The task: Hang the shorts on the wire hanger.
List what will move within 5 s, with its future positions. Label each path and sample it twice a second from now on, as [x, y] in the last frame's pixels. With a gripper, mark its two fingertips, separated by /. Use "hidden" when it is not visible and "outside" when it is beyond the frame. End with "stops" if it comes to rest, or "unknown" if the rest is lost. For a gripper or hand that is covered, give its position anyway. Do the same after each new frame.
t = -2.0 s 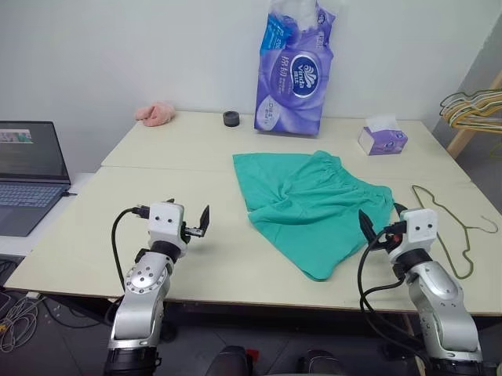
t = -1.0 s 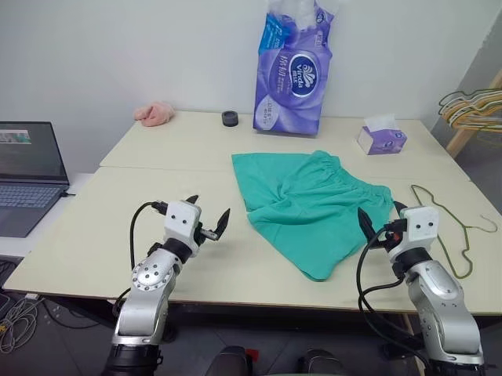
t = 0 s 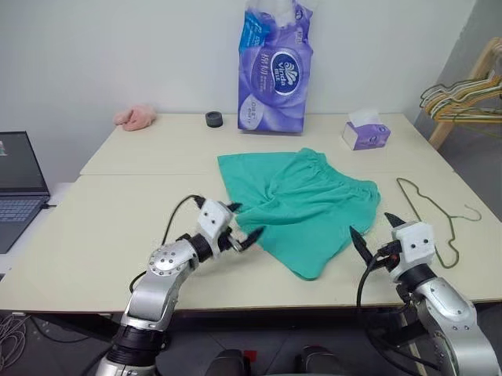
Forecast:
green shorts: [297, 205] [289, 204] [289, 203] [283, 199] [279, 194] [273, 188] [270, 187] [275, 219] [275, 259] [275, 270] [279, 262]
olive green wire hanger: [437, 219] [428, 215] [428, 214] [422, 211] [421, 210] [420, 209] [422, 210] [420, 209] [424, 211] [424, 211] [427, 214]
left gripper: [242, 204]/[264, 227] [281, 252]/[292, 285] [298, 258]/[308, 284] [283, 246]/[286, 254] [256, 231]/[257, 236] [238, 210]/[238, 214] [223, 212]/[225, 215] [209, 266]/[209, 270] [198, 339]/[198, 345] [212, 334]/[209, 347] [241, 240]/[249, 266]
right gripper: [350, 226]/[384, 212] [343, 270]/[366, 240] [344, 278]/[367, 245] [349, 263]/[370, 231] [352, 242]/[366, 211] [337, 219]/[340, 192] [336, 203]/[335, 196] [351, 248]/[350, 246] [358, 282]/[358, 280] [359, 305]/[351, 288] [351, 241]/[362, 207]

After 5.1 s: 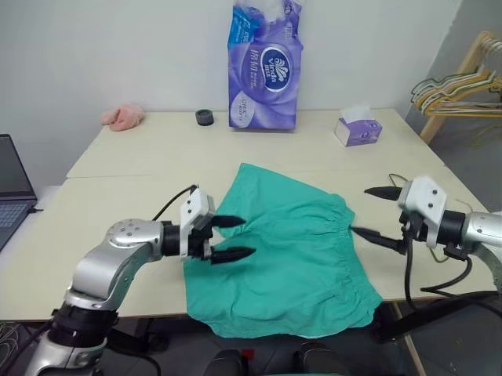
olive green wire hanger: [428, 215] [426, 212] [419, 209] [402, 203] [377, 192] [321, 189] [282, 198] [266, 203] [264, 206] [264, 208] [271, 219]
left gripper: [246, 221]/[256, 250] [274, 207]/[282, 238] [282, 212]/[288, 246] [272, 196]/[282, 226] [250, 169]/[268, 192] [228, 165]/[245, 184] [237, 201]/[246, 222] [241, 226]/[246, 244] [240, 236]/[243, 245] [239, 237]/[242, 241] [244, 239]/[246, 243]
right gripper: [350, 228]/[364, 191] [419, 228]/[440, 210] [419, 238]/[441, 219] [416, 234]/[424, 227] [411, 224]/[416, 210] [373, 201]/[372, 194] [336, 189]/[336, 184] [319, 188]/[319, 184] [320, 203]/[320, 192] [329, 239]/[329, 208] [331, 243]/[333, 215]

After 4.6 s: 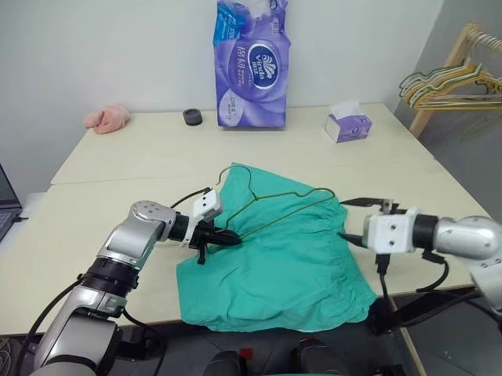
olive green wire hanger: [265, 209] [272, 221] [280, 228] [296, 222] [312, 216] [380, 225] [410, 249] [405, 256] [404, 257] [403, 257] [396, 257]
left gripper: [240, 237]/[242, 241] [245, 240]/[247, 244] [246, 235]/[248, 240] [235, 202]/[242, 211] [225, 169]/[235, 183] [226, 187]/[235, 202] [246, 213]/[251, 230] [250, 217]/[254, 234] stops
right gripper: [337, 233]/[340, 203] [330, 245]/[331, 218] [330, 251]/[330, 234] [342, 250]/[343, 239] [354, 249]/[355, 243] [403, 281]/[405, 277] [421, 318]/[423, 314] [417, 328]/[420, 325] [417, 327]/[419, 323] [417, 326]/[419, 322] [408, 326]/[410, 322]

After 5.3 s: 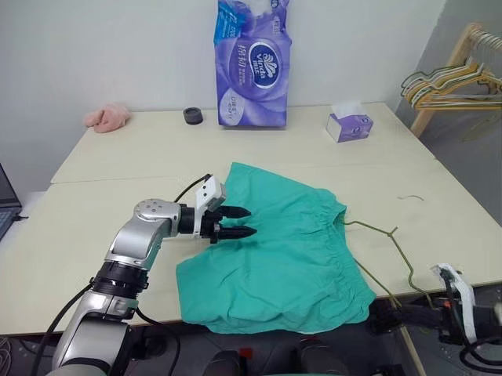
green shorts: [274, 258] [275, 255] [271, 249] [265, 257] [263, 260] [262, 262] stops
olive green wire hanger: [377, 248] [366, 226] [334, 182] [300, 208] [286, 226] [282, 231] [280, 230] [282, 225] [281, 212] [280, 207] [278, 202]
left gripper: [252, 214]/[257, 231] [247, 198]/[255, 214] [237, 164]/[250, 179] [242, 168]/[245, 201] [251, 194]/[245, 226] [253, 215]/[248, 240] [250, 234]/[251, 247] [252, 243]/[256, 250] [252, 235]/[256, 240] [253, 229]/[257, 234] [252, 226]/[256, 231]
right gripper: [392, 314]/[394, 310] [366, 277]/[367, 273] [341, 238]/[343, 234] [333, 248]/[335, 244] [327, 254]/[329, 250] [326, 255]/[328, 251] [327, 254]/[329, 250] [332, 255]/[334, 240] [355, 264]/[367, 235] [330, 269]/[347, 255] [333, 261]/[336, 258]

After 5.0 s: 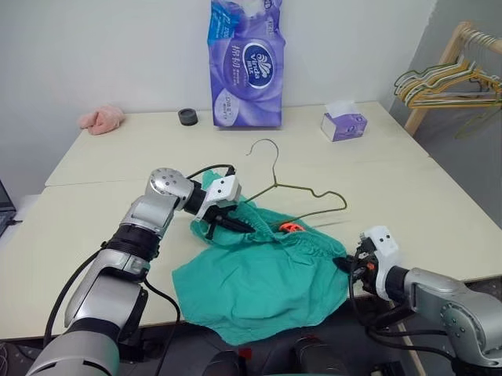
green shorts: [260, 263] [276, 261] [279, 264] [280, 263] [280, 262] [280, 261] [285, 260] [296, 255] stops
olive green wire hanger: [278, 202] [284, 197] [281, 215] [280, 215] [280, 215] [279, 217] [282, 218] [292, 217] [294, 218] stops
left gripper: [252, 226]/[256, 231] [253, 229]/[257, 233] [245, 240]/[248, 246] [245, 239]/[248, 244] [245, 237]/[248, 242] [245, 237]/[248, 241] [251, 233]/[252, 237] [263, 230]/[264, 234] [266, 231]/[267, 236] [267, 234]/[268, 238] [258, 223]/[259, 233]
right gripper: [333, 261]/[336, 258] [354, 242]/[356, 239] [358, 242]/[360, 239] [357, 243]/[359, 240] [356, 244]/[358, 241] [354, 242]/[356, 238] [349, 228]/[352, 224] [342, 220]/[345, 211] [345, 239]/[353, 210] [339, 236]/[346, 209] [337, 240]/[342, 218]

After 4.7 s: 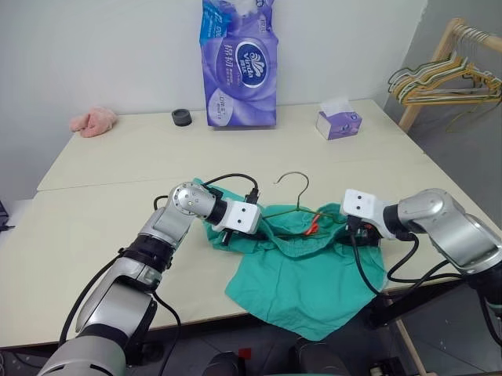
green shorts: [298, 258] [298, 256] [299, 254] [300, 254] [298, 253] [299, 254] [300, 251] [302, 246] [320, 244] [383, 234] [458, 207]
olive green wire hanger: [296, 220] [299, 219] [303, 218] [304, 218] [306, 217] [312, 218] [321, 210] [330, 200] [362, 196] [441, 192] hidden
left gripper: [267, 234]/[268, 239] [252, 216]/[253, 229] [237, 197]/[238, 220] [237, 199]/[240, 227] [240, 209]/[242, 218] [231, 208]/[233, 211] [231, 194]/[235, 202] [234, 178]/[240, 191] [264, 174]/[269, 192] [332, 168]/[336, 202] [406, 143]/[409, 198]
right gripper: [335, 240]/[340, 212] [339, 241]/[343, 222] [343, 242]/[346, 233] [344, 244]/[346, 239] [345, 248]/[347, 243] [350, 248]/[353, 244] [352, 247]/[355, 244] [354, 246]/[356, 243] [374, 251]/[376, 247] [402, 258]/[405, 255] outside

